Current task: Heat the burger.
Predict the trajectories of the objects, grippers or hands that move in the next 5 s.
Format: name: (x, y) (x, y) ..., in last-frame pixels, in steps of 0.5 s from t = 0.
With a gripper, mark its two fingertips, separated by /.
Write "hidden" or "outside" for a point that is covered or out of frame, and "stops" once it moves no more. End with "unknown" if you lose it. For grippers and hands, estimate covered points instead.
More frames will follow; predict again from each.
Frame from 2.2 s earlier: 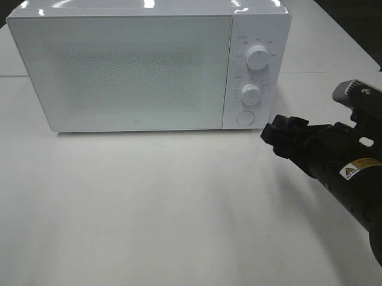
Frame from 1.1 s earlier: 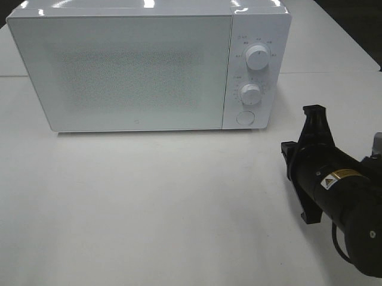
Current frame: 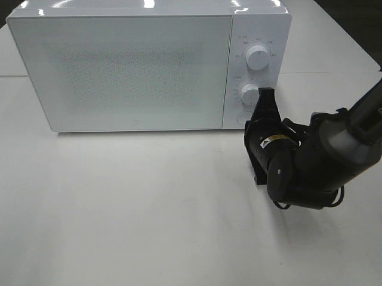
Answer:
white microwave door: (124, 73) (124, 73) (124, 73) (123, 79) (115, 96) (82, 122) (69, 134) stops
right gripper: (250, 127)/(251, 123) (246, 122)/(247, 118) (244, 121)/(245, 116) (244, 121)/(244, 116) (243, 120)/(243, 116) (242, 120)/(243, 116) (240, 119)/(241, 115) (241, 127)/(241, 122) (232, 133)/(233, 127) (229, 148)/(231, 139) (234, 161)/(236, 143)

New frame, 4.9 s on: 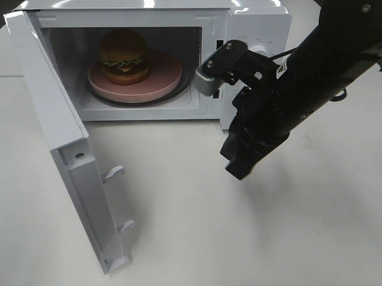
pink plate: (135, 76) (135, 76) (135, 76) (135, 76) (135, 76) (135, 76) (135, 76) (135, 76) (141, 79) (147, 79) (147, 87)
burger: (124, 57) (124, 57) (124, 57) (124, 57) (124, 57) (124, 57) (124, 57) (124, 57) (131, 58) (143, 58) (143, 65)
right gripper: (228, 162)/(232, 150) (257, 155)/(252, 116) (264, 154)/(236, 101) (223, 148)/(204, 86) (191, 131)/(178, 73) (171, 119)/(165, 70) (161, 116)/(156, 70) (159, 110)/(156, 78) (159, 100)/(157, 92) (163, 101)/(161, 94) (167, 109)/(163, 101)

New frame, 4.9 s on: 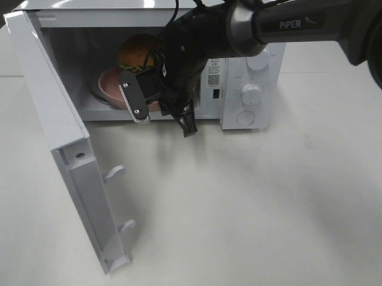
pink plate: (147, 85) (146, 97) (150, 106) (164, 113) (189, 122) (232, 133) (292, 147) (357, 154) (381, 140) (381, 139) hidden
burger: (143, 63) (141, 74) (144, 81) (158, 84) (181, 89) (220, 95) (277, 103) (343, 110) (379, 100) hidden hidden
right gripper: (165, 107)/(162, 99) (172, 118)/(168, 110) (183, 127)/(178, 119) (201, 136)/(197, 128) (228, 155)/(224, 145) (274, 181)/(268, 170) (334, 205)/(326, 191) outside outside outside (381, 194)/(381, 182)

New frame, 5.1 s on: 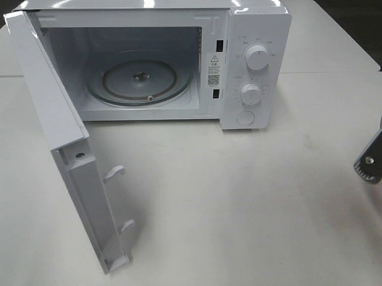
right gripper: (381, 194)/(381, 182) (381, 214)/(381, 202) (374, 223)/(378, 210) (352, 224)/(371, 208) (337, 219)/(370, 197) (347, 212)/(373, 188) (377, 210)/(381, 188) outside outside outside outside

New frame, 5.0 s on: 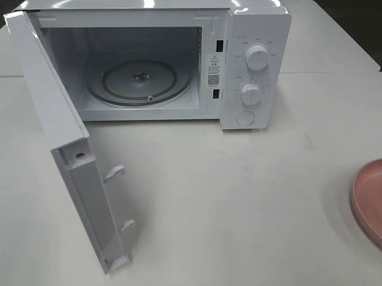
white microwave door: (67, 136) (67, 136) (67, 136) (67, 136) (67, 136) (67, 136) (67, 136) (67, 136) (67, 136) (82, 120) (101, 101)
left gripper: outside outside outside outside outside outside outside outside (1, 143)/(6, 149) (38, 123)/(43, 128) (84, 99)/(90, 103)

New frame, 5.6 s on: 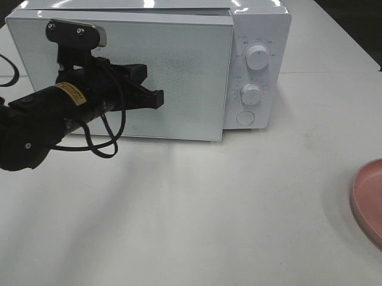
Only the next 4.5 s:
left gripper: (140, 69)/(146, 72) (171, 62)/(177, 65) (197, 59)/(202, 62) (194, 61)/(200, 64) (193, 111)/(199, 115) (146, 168)/(153, 170) (93, 161)/(100, 160) outside outside outside

